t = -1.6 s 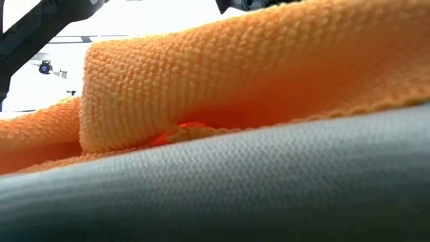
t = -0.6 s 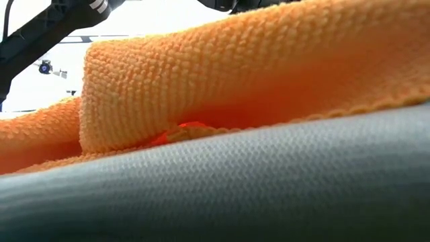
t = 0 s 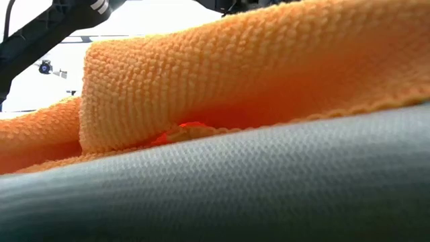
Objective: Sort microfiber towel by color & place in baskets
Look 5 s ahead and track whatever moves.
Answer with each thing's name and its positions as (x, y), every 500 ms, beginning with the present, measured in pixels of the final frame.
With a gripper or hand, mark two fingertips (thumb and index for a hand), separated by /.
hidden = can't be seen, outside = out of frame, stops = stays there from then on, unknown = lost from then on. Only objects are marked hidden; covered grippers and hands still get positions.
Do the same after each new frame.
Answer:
left gripper: (259, 101)/(272, 97) (240, 90)/(252, 87) (217, 74)/(226, 73) (173, 50)/(182, 49) (136, 65)/(150, 63) (149, 73)/(174, 70) (155, 87)/(185, 84) (168, 91)/(198, 87) (175, 104)/(202, 101) (179, 118)/(200, 115) (186, 117)/(192, 115)

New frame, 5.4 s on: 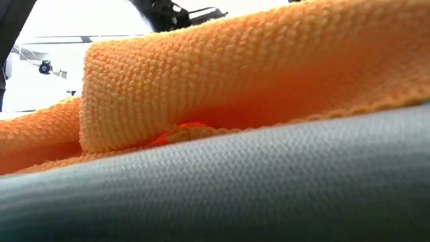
orange microfiber towel: hidden hidden hidden (104, 84) (57, 95) (46, 106) (38, 115) (43, 114) (47, 115) (52, 116) (56, 117)
left gripper: (191, 104)/(196, 104) (188, 77)/(192, 77) (166, 58)/(170, 57) (115, 49)/(119, 47) (71, 65)/(75, 64) (56, 88)/(60, 87) (45, 106)/(51, 104) (48, 103)/(67, 99) (70, 96)/(92, 92) (96, 89)/(121, 84) (122, 82)/(149, 77)

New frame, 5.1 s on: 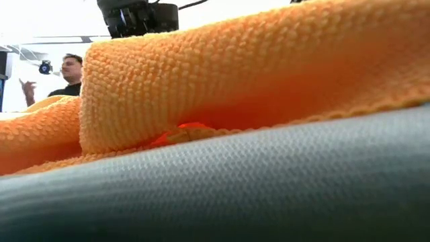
orange microfiber towel: (215, 91) (215, 91) (215, 91) (215, 91) (215, 91) (211, 85) (189, 80) (149, 88) (118, 93) (119, 89) (107, 79)
left gripper: (128, 81)/(155, 75) (111, 57)/(134, 50) (97, 57)/(121, 57) (40, 78)/(64, 99) (42, 78)/(76, 93) (41, 96)/(73, 100) (43, 110)/(58, 107) (51, 73)/(61, 72) (64, 36)/(70, 36) (94, 3)/(99, 1) outside
right gripper: (306, 81)/(311, 83) (309, 82)/(314, 87) (309, 82)/(314, 87) (309, 82)/(314, 87) (309, 82)/(314, 87) (309, 82)/(314, 87) (309, 82)/(315, 87) (309, 82)/(315, 87) (311, 84)/(317, 90) (318, 95)/(324, 100) (318, 95)/(324, 101)
person's hand: (19, 79)/(35, 83) (35, 67)/(37, 62) (10, 50)/(13, 44) outside outside outside outside outside outside outside outside

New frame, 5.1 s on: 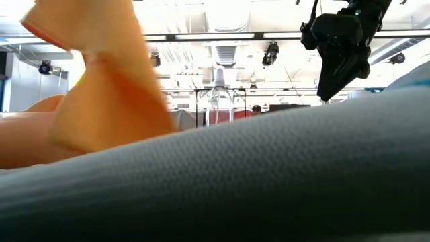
orange microfiber towel: (104, 77) (80, 69) (64, 89) (60, 108) (61, 116) (70, 118) (86, 126) stops
left gripper: outside outside (25, 45)/(30, 42) (19, 63)/(24, 60) (9, 80)/(19, 78) (0, 57)/(22, 59) (0, 57)/(12, 54) outside outside outside outside
right gripper: (318, 95)/(325, 101) (318, 95)/(325, 101) (317, 95)/(325, 101) (317, 95)/(325, 101) (317, 95)/(324, 101) (316, 95)/(323, 100) (315, 94)/(322, 100) (310, 85)/(317, 93) (292, 35)/(297, 40) (283, 6)/(287, 9) (283, 6)/(287, 10)

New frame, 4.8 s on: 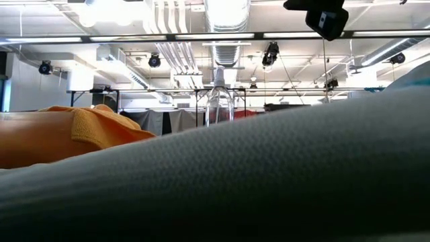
left gripper: outside outside (93, 7)/(89, 0) outside outside outside (63, 25)/(89, 7) (42, 26)/(65, 13) (22, 27)/(42, 20) (21, 24)/(35, 13) outside
right gripper: (283, 5)/(287, 9) (284, 7)/(288, 11) (283, 7)/(288, 10) (283, 7)/(288, 10) (287, 6)/(289, 16) (291, 5)/(290, 21) (293, 5)/(290, 25) (292, 6)/(290, 25) (292, 7)/(290, 26) (293, 10)/(291, 28) (293, 11)/(292, 30)

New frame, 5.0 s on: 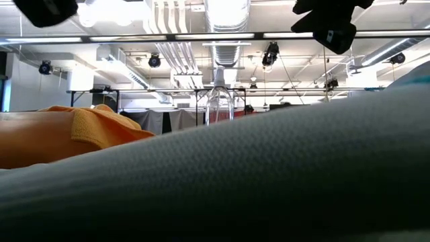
gray towel with teal trim: hidden hidden hidden hidden (6, 147) (9, 145) (14, 143) (19, 133) (21, 111) (91, 74) (187, 37)
right gripper: (293, 11)/(292, 30) (302, 25)/(300, 42) (308, 34)/(305, 50) (312, 41)/(310, 56) (318, 53)/(316, 66) (321, 62)/(319, 74) (321, 63)/(320, 75) (320, 64)/(320, 76) (320, 64)/(320, 76) (297, 50)/(298, 63) (279, 5)/(279, 20)

